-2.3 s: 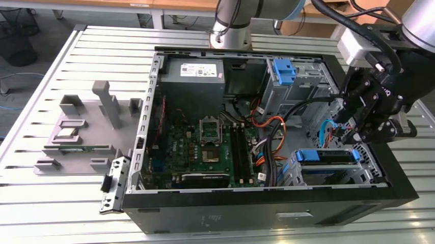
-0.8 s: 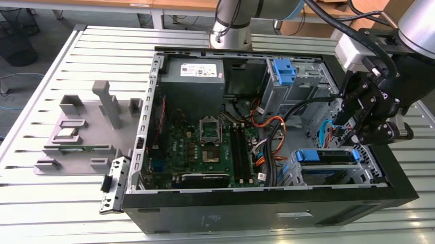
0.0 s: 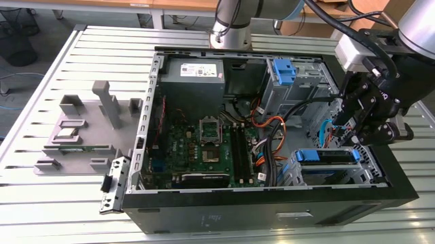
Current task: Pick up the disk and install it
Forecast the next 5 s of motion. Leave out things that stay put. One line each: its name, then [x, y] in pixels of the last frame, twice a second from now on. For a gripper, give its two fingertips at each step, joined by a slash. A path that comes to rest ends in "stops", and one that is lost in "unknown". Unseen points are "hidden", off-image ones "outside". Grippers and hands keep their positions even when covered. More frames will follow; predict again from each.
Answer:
gripper: [337, 124]/[345, 143] [337, 124]/[345, 143] [338, 127]/[343, 140] [338, 128]/[342, 139] [339, 130]/[342, 138] [338, 130]/[342, 138] stops

